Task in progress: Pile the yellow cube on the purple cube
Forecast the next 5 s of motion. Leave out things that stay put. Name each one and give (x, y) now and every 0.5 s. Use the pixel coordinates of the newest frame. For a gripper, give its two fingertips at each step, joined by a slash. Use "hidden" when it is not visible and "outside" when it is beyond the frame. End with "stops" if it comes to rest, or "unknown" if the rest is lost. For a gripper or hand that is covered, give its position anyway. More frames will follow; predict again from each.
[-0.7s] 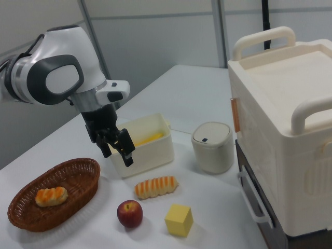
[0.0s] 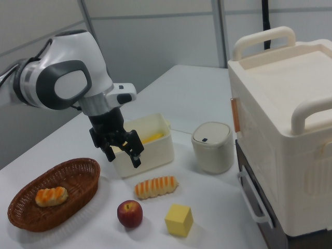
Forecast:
yellow cube: (179, 220) (179, 220) (180, 220) (181, 221) (182, 222) (184, 222) (185, 222) (187, 225) (188, 230) hidden hidden
gripper: (137, 165)/(114, 160) (148, 176)/(123, 171) (165, 199)/(140, 192) (190, 219)/(165, 211) (197, 226)/(171, 219) (199, 221)/(173, 215) (197, 225)/(173, 219) (194, 223)/(178, 219) (194, 232)/(177, 228) outside outside

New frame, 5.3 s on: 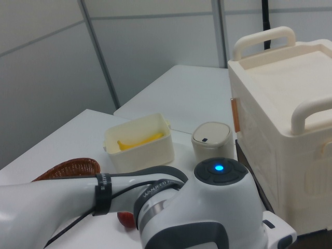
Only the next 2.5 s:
gripper: outside outside outside outside (191, 193)/(164, 184) (145, 164)/(125, 155)

